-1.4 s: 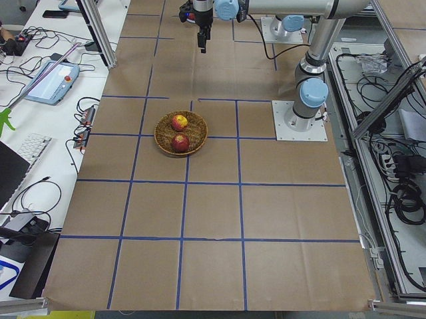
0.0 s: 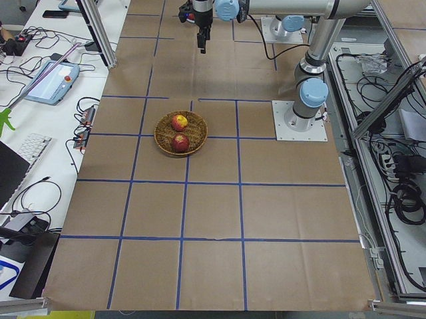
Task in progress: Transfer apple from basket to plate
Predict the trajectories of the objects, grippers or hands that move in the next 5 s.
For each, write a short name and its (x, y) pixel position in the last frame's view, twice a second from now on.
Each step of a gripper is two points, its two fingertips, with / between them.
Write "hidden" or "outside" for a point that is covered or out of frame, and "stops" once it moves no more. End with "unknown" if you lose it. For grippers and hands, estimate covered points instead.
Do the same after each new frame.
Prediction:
red-yellow apple: (179, 122) (179, 122) (179, 122) (179, 122) (179, 122) (179, 122) (179, 122) (179, 122) (180, 108) (183, 83) (188, 66)
robot's left gripper: (204, 54)/(208, 41) (203, 52)/(207, 39) (202, 54)/(206, 41) (201, 59)/(205, 46) (188, 88)/(193, 74) (175, 119)/(182, 106) (174, 128)/(181, 114) (178, 130)/(184, 117) (179, 127)/(183, 118) (182, 94)/(184, 86) (193, 65)/(193, 58)

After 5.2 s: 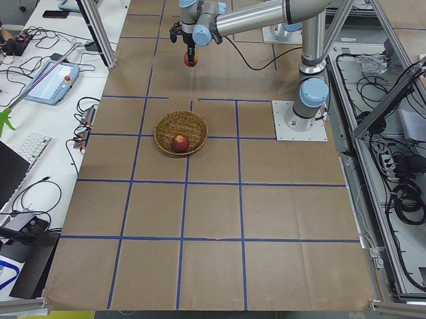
robot's left gripper: (194, 62)/(194, 56) (194, 65)/(194, 59) (193, 67)/(194, 58) (191, 60)/(193, 50) (197, 48)/(199, 37) (209, 47)/(212, 34) (214, 44)/(216, 31) (215, 44)/(218, 31) (218, 48)/(220, 36) (218, 50)/(220, 38) (213, 50)/(215, 37)
robot's right gripper: outside outside outside outside outside outside (201, 20)/(202, 10) (194, 47)/(195, 37) (191, 61)/(192, 51) (191, 66)/(192, 55) (190, 66)/(191, 57)

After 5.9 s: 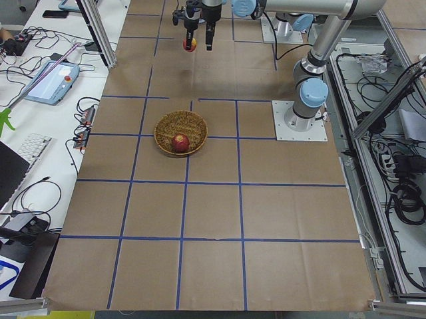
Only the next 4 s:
red-yellow apple: (190, 45) (192, 29) (193, 14) (195, 7) stops
robot's right gripper: (189, 34)/(190, 28) (195, 1)/outside outside outside (196, 2)/outside (196, 4)/outside outside outside outside

